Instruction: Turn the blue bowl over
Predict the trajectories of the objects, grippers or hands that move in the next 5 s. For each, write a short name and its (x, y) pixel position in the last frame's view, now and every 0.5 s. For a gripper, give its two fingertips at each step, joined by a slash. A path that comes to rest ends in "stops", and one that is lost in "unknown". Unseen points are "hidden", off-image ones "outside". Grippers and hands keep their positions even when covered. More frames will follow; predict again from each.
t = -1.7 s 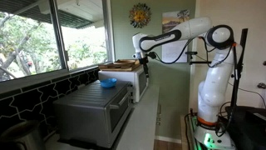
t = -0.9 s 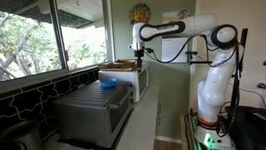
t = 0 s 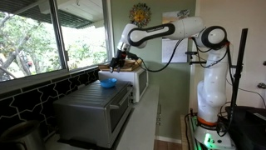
blue bowl: (108, 83) (110, 82) (111, 81) (113, 80) (122, 75) (120, 76) (115, 76) (113, 74) (111, 73) (111, 74) (112, 77)
gripper: (118, 72)/(112, 72) (117, 78)/(111, 79) (116, 81)/(113, 82) (118, 79)/(118, 79) (125, 71)/(125, 71) (121, 71)/(121, 71) (113, 68)/(113, 69) (107, 62)/(108, 63) (107, 64)/(108, 65) (107, 66)/(108, 66) (107, 69)/(108, 70)

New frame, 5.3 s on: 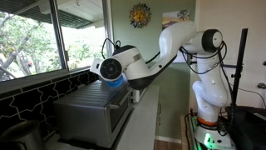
blue bowl: (114, 79) (116, 81) hidden hidden hidden hidden hidden (109, 83) stops
gripper: (110, 70)/(110, 71) (111, 72)/(112, 73) (107, 73)/(108, 73) (106, 73)/(107, 74) (106, 73)/(107, 75) (105, 73)/(107, 78) (100, 68)/(106, 81) (102, 73)/(107, 84) (103, 73)/(108, 84) (104, 75)/(108, 85) (105, 78)/(108, 87)

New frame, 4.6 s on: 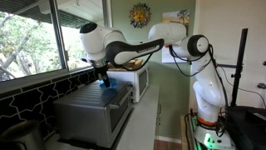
blue bowl: (108, 83) (109, 84) (109, 85) (109, 85) (109, 85) (110, 86) (111, 89) stops
gripper: (104, 75)/(108, 85) (106, 78)/(109, 88) (106, 81)/(109, 90) (106, 82)/(108, 90) (106, 83)/(107, 90) (104, 82)/(103, 88) (96, 77)/(93, 84) (99, 71)/(96, 77) (106, 64)/(104, 67) (116, 65)/(116, 68) (123, 68)/(124, 72)

